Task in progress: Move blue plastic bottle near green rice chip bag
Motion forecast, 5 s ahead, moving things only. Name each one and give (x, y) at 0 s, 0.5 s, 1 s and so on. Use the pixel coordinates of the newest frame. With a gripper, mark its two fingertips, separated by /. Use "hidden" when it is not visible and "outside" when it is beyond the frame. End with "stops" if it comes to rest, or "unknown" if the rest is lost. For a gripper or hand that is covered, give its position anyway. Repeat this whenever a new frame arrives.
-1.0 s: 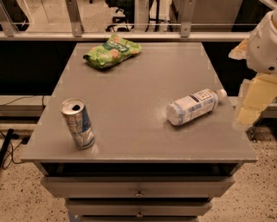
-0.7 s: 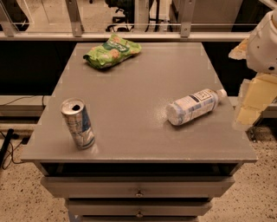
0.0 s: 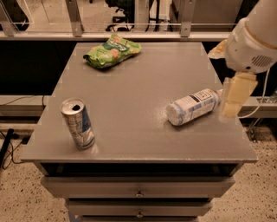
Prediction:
blue plastic bottle: (195, 107) (195, 107) (195, 107) (195, 105) (195, 103) (194, 98) (191, 89) (186, 86) (171, 77) (147, 66) (131, 61)
robot gripper: (208, 56)/(224, 121) (193, 63)/(212, 120) (185, 72)/(206, 123) (186, 78)/(202, 118) (187, 85)/(198, 114) (186, 87)/(194, 108) (181, 77)/(190, 99) (176, 73)/(185, 96) (161, 65)/(173, 86) (139, 58)/(154, 76) (122, 55)/(138, 71)

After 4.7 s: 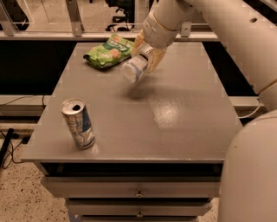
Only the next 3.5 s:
blue plastic bottle: (140, 63) (127, 60) (121, 56) (119, 54) (122, 55) (130, 67) stops
robot gripper: (132, 56)/(148, 72) (117, 54)/(134, 70) (111, 50)/(126, 66) (110, 45)/(124, 64) (110, 41)/(127, 65) (112, 28)/(146, 72) (124, 20)/(155, 68) (135, 12)/(162, 64)

